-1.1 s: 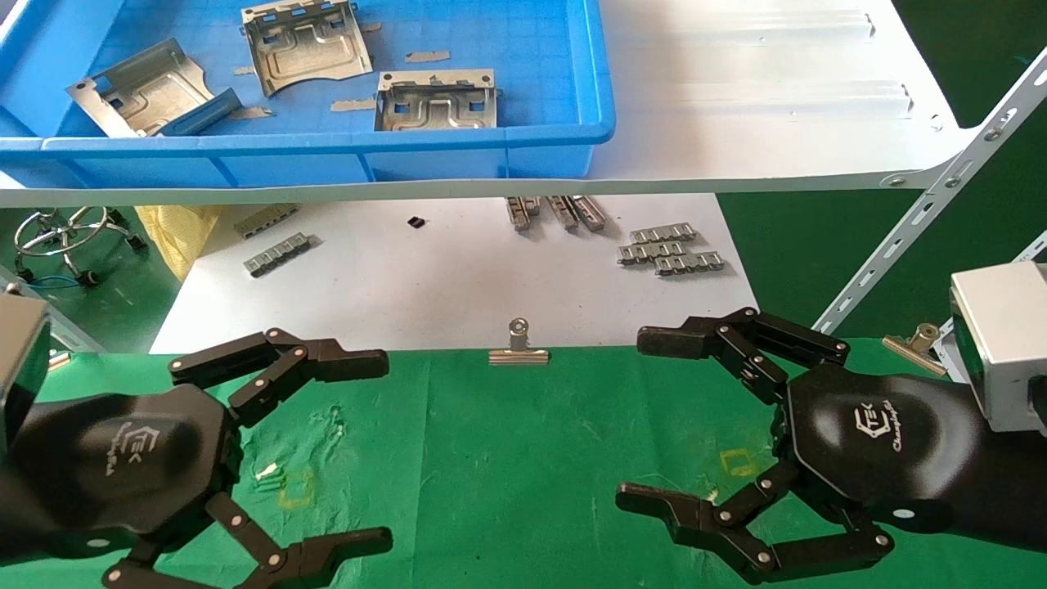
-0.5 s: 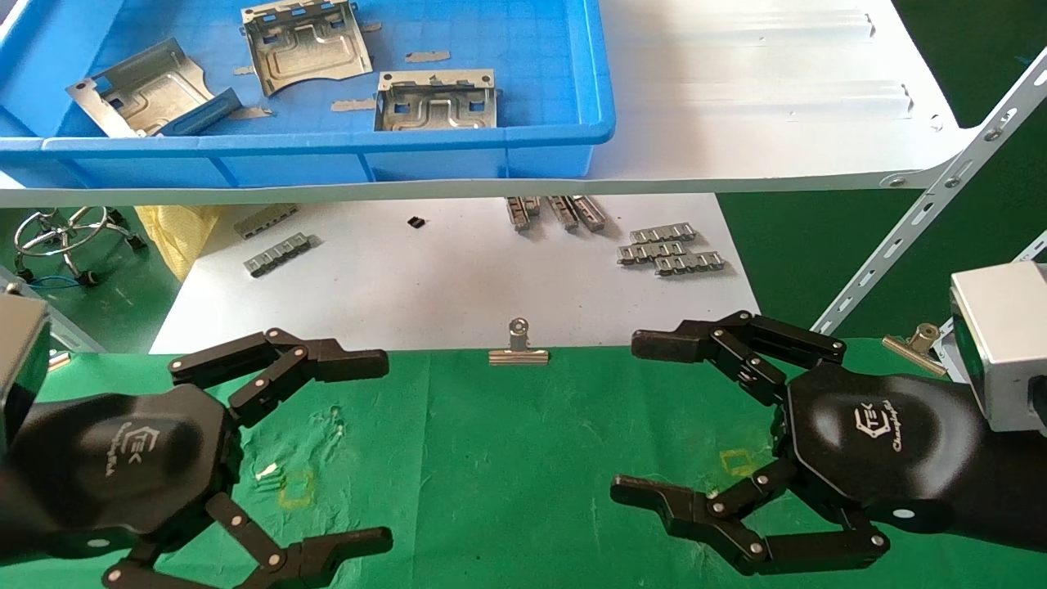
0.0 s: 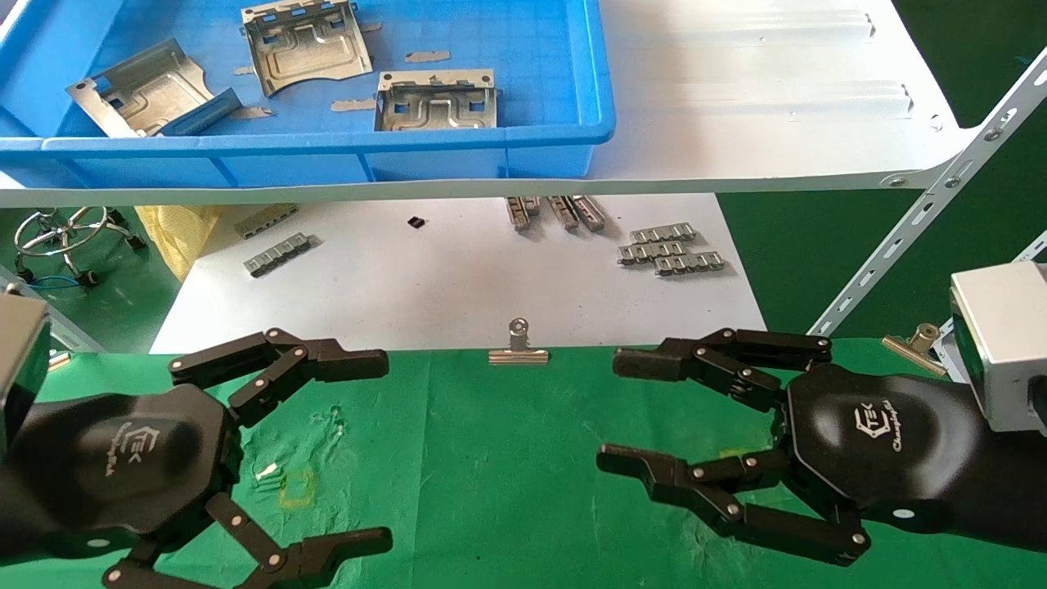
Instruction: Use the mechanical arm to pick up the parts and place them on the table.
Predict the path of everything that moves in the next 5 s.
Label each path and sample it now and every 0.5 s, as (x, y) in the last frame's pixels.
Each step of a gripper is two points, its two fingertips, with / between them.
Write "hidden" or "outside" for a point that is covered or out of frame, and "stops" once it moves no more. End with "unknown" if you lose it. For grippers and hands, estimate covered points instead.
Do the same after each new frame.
stamped metal bracket: (306, 43) (306, 43) (306, 43) (306, 43) (309, 40) (324, 27) (327, 3) (329, 79) (314, 282) (275, 462) (283, 463)
left gripper: (386, 363)/(391, 538) (364, 61)/(390, 167) outside (338, 13)/(327, 27) (332, 10)/(318, 27) (317, 2)/(307, 17) (321, 0)/(317, 3) (332, 59)/(336, 66) (336, 222)/(353, 242) (288, 400)/(315, 422) (286, 398)/(314, 422)
right gripper: (613, 363)/(597, 458) (603, 388)/(597, 425) (600, 399)/(599, 412) (600, 399)/(599, 412) (600, 399)/(599, 412) (600, 399)/(599, 412) (602, 393)/(597, 419) (610, 374)/(598, 444) (626, 349)/(606, 478) (637, 340)/(615, 494) (638, 340)/(617, 496)

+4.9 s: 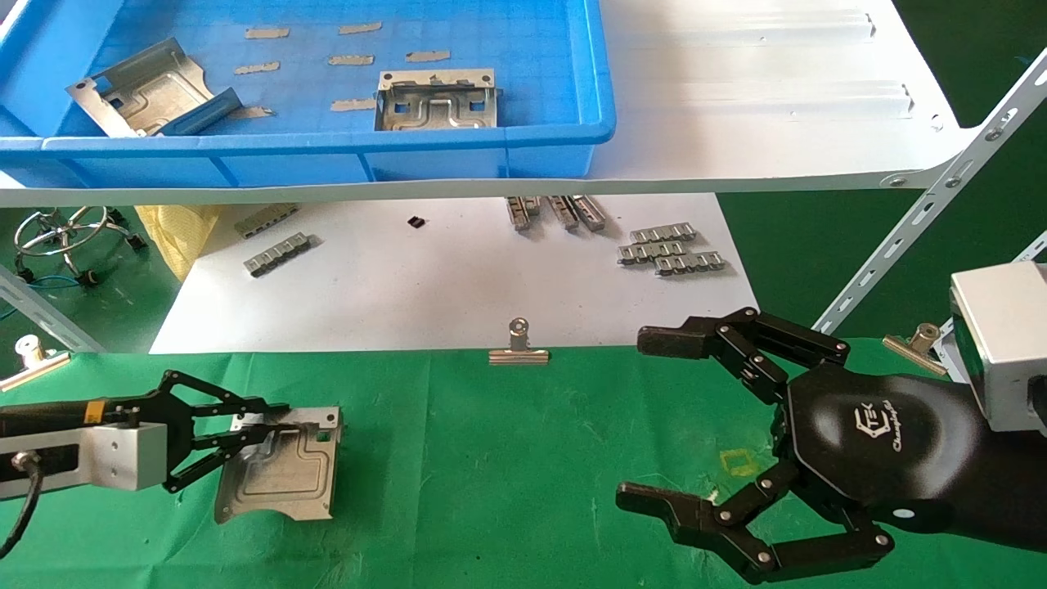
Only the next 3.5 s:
left gripper: (290, 407)/(317, 427) (272, 361)/(299, 402) (254, 314)/(282, 378) (242, 296)/(278, 377) (273, 288)/(306, 381) (309, 288)/(335, 396) (347, 309)/(363, 442) (380, 356)/(385, 526)

